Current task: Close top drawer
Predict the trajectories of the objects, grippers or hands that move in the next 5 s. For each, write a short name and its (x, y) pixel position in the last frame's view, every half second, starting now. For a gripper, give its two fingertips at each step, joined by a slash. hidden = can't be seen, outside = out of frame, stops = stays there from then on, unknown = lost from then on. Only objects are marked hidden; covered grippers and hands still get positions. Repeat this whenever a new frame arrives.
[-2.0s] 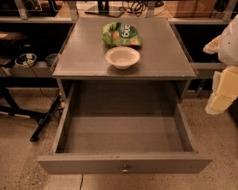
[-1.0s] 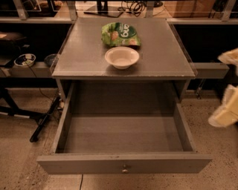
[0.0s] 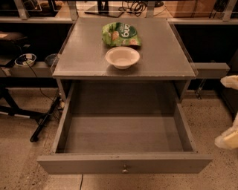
robot gripper: (216, 142)/(221, 81) (212, 146)/(226, 85) (207, 150)/(231, 89) (204, 155)/(236, 96) (205, 146)/(228, 108) (207, 132)/(216, 119) (211, 128)/(212, 125) (205, 138)/(206, 134) (201, 145)/(202, 142) (197, 153)/(198, 150) (193, 159)/(194, 155)

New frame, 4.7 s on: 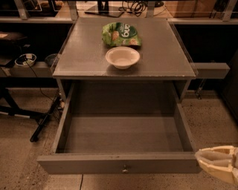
gray top drawer: (124, 129) (124, 129) (124, 129) (124, 129) (124, 129) (124, 129) (124, 129) (124, 129) (124, 129) (124, 127) (124, 124)
robot gripper: (196, 156)/(197, 153) (192, 160)/(193, 157) (188, 165)/(189, 161) (185, 169)/(186, 166) (183, 174)/(185, 171) (181, 177)/(183, 174) (181, 176)/(183, 173) (179, 172)/(181, 169) (174, 168)/(176, 165) (170, 164)/(172, 161) (168, 160)/(169, 157)

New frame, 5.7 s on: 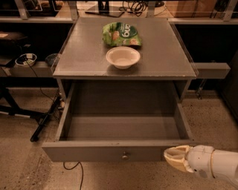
gray top drawer: (124, 120) (124, 118) (124, 115) (123, 112) (124, 107) (124, 104) (123, 103) (123, 101) (123, 98) (123, 95) (123, 94)
robot gripper: (164, 154)/(165, 151) (163, 151)/(165, 148) (163, 147)/(165, 144) (163, 141)/(164, 138) (161, 135)/(163, 132) (159, 129)/(161, 126) (158, 125)/(160, 122) (158, 121)/(160, 118) (157, 116)/(159, 113) (156, 111)/(158, 108) (156, 109)/(158, 106)

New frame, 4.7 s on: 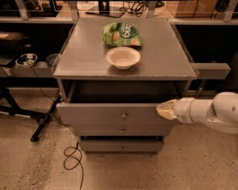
robot gripper: (156, 109)/(158, 106) (156, 109)/(157, 106) (156, 109)/(157, 106) (152, 108)/(157, 101) (149, 110)/(164, 90) (149, 109)/(168, 84) (151, 103)/(161, 90) (158, 103)/(161, 97) (160, 109)/(161, 106) (154, 114)/(155, 112) (146, 111)/(148, 109)

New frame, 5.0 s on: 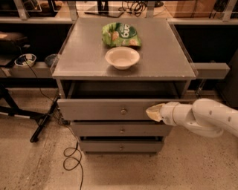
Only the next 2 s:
robot gripper: (146, 111)/(148, 109) (146, 107)/(148, 104) (147, 108)/(149, 105) (148, 113)/(152, 108) (149, 122)/(159, 111)

